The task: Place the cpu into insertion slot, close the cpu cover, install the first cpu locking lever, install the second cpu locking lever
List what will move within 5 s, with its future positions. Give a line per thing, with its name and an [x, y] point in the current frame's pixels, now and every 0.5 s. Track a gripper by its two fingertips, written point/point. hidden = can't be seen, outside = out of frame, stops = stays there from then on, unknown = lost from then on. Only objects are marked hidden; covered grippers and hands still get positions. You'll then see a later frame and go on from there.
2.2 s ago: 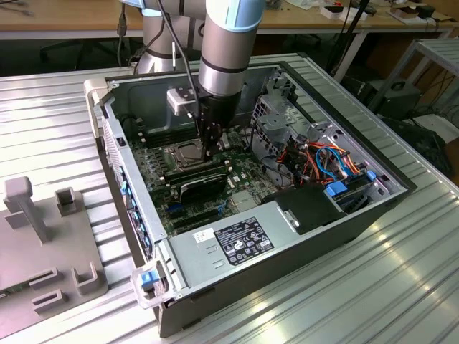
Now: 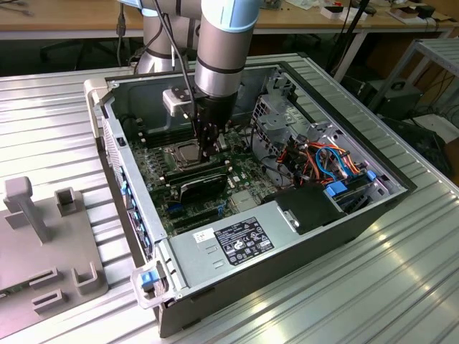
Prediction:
gripper: [204, 159]/[204, 159] [201, 160]/[201, 160] [199, 162]/[199, 162] [198, 162]/[198, 162] [198, 162]/[198, 162] [198, 162]/[198, 162] stops

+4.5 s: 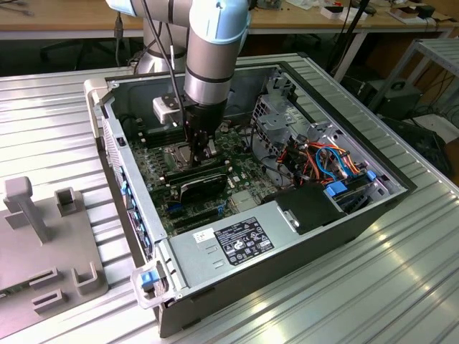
gripper: [195, 163]/[195, 163] [195, 163]/[195, 163] [194, 163]/[194, 164] [195, 161]/[195, 161] [195, 161]/[195, 161] [200, 159]/[200, 159] [203, 153]/[203, 153] [207, 151]/[207, 151] [209, 154]/[209, 155] [207, 156]/[207, 156] [205, 157]/[205, 157]

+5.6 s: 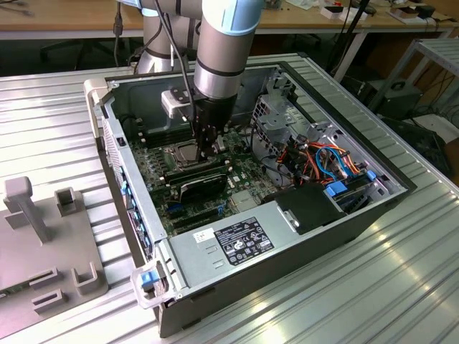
gripper: [202, 158]/[202, 159] [202, 159]/[202, 159] [201, 159]/[201, 159] [198, 161]/[198, 161] [196, 164]/[196, 164] stops

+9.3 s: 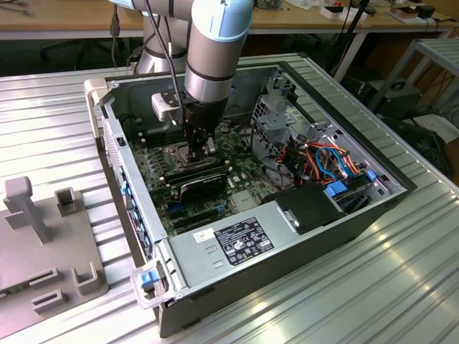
gripper: [194, 158]/[194, 159] [196, 154]/[196, 154] [197, 147]/[198, 147] [196, 147]/[196, 148] [195, 148]/[195, 148] [193, 150]/[193, 150] [191, 152]/[191, 152] [188, 153]/[188, 153] [187, 154]/[187, 154] [182, 157]/[183, 157] [180, 158]/[181, 158]

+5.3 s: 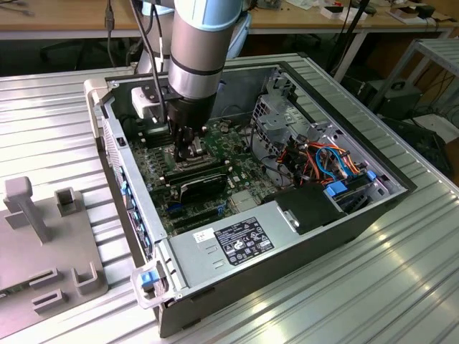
gripper: [180, 159]/[180, 159] [180, 161]/[180, 161] [180, 162]/[180, 162] [179, 163]/[179, 163] [178, 165]/[178, 165] stops

